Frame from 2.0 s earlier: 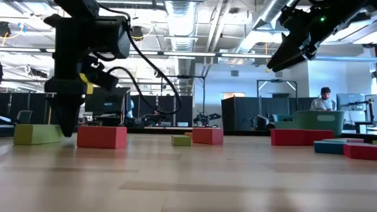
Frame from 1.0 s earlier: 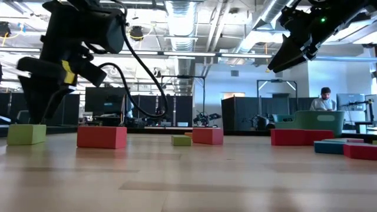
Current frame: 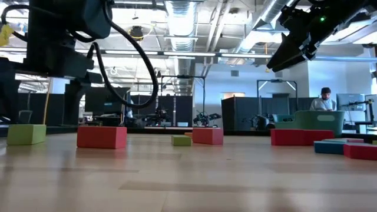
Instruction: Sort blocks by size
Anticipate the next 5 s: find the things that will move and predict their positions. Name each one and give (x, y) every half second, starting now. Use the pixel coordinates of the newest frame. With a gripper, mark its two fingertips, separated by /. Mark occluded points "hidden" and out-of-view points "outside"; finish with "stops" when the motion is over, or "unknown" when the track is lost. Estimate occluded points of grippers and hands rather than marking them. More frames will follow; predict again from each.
thick olive green block: (27, 134) (27, 134) (27, 134) (42, 133) (70, 110) (65, 35) (19, 4) (2, 2) hidden hidden hidden
robot's left gripper: (64, 120)/(13, 123) (56, 130)/outside (60, 140)/(13, 145) (55, 141)/(35, 144) (78, 122)/(63, 125) (71, 44)/(54, 41) (32, 15)/(8, 7) outside outside outside outside

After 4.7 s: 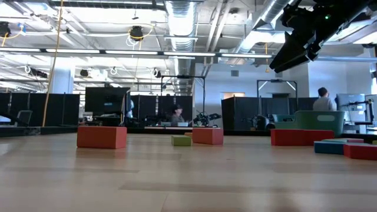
thick red block: (102, 137) (102, 137) (102, 137) (102, 137) (102, 137) (102, 137) (102, 137) (102, 137) (94, 118) (75, 70) hidden
robot's left gripper: outside outside outside (72, 77)/(46, 80) (107, 112)/(89, 107) (115, 121)/(96, 117) (109, 133)/(89, 132) (111, 155)/(90, 160) (91, 143)/(79, 145) (82, 83)/(67, 82) outside

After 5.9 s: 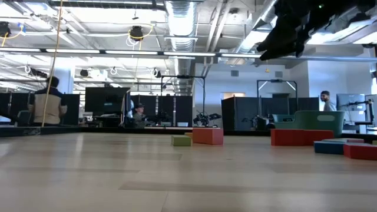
robot's left gripper: outside outside outside outside (10, 28)/outside (46, 36)/(28, 26) (86, 45)/(74, 40) (148, 62)/(143, 61) (188, 106)/(181, 108) (218, 123)/(207, 125) (216, 140)/(205, 141)
robot's right gripper: (257, 50)/(260, 58) (294, 100)/(285, 105) (344, 124)/(322, 123) (344, 154)/(319, 146) (341, 133)/(316, 130) (373, 161)/(331, 153) (358, 153)/(336, 149) outside/(350, 102) outside outside outside

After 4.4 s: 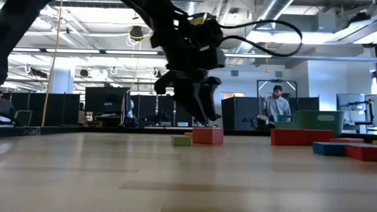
thick red block: (208, 136) (207, 136) (205, 136) (197, 121) (171, 80) (132, 35) hidden hidden hidden hidden hidden
robot's left gripper: (214, 119)/(206, 122) (216, 140)/(205, 142) (215, 138)/(208, 139) (208, 127)/(200, 128) (182, 87)/(174, 86) (142, 41)/(132, 37) (98, 14)/(82, 8) outside outside outside outside
robot's right gripper: outside outside outside outside outside (361, 80)/(344, 78) (296, 82)/(286, 79) (277, 89)/(268, 88) (293, 116)/(283, 113) (282, 115)/(273, 112) (277, 112)/(268, 110)

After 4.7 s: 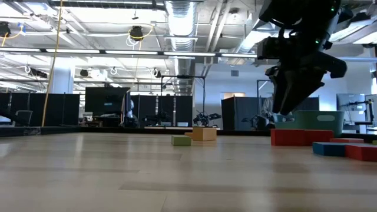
thick dark red block: (287, 137) (287, 137) (287, 137) (287, 137) (288, 128) (302, 101) (361, 75) hidden hidden hidden hidden
robot's left gripper: outside outside outside outside outside (66, 18)/(52, 21) (108, 55)/(98, 66) (152, 76)/(140, 81) (175, 69)/(164, 70) (188, 107)/(173, 113) (190, 141)/(169, 145)
robot's right gripper: (282, 114)/(273, 112) (277, 112)/(269, 110) (277, 113)/(269, 112) (287, 135)/(279, 134) (292, 144)/(287, 143) (303, 109)/(296, 111) outside/(370, 86) outside outside outside outside

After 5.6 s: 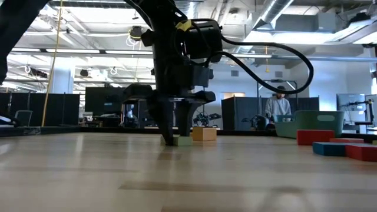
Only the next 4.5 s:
flat olive green block: (177, 141) (196, 114) (199, 134) (198, 143) (198, 145) (195, 143) (192, 139) (192, 137) (196, 136) (240, 104)
robot's left gripper: (184, 145)/(173, 146) (204, 118)/(194, 118) (210, 137)/(196, 137) (210, 120)/(189, 120) (159, 30)/(145, 22) (119, 4)/outside (107, 11)/outside (109, 14)/(97, 2) stops
robot's right gripper: outside outside outside outside (297, 75)/(286, 91) (224, 112)/(224, 116) (183, 143)/(191, 139) (191, 151)/(197, 146) (193, 148)/(196, 146) (240, 117)/(241, 115)

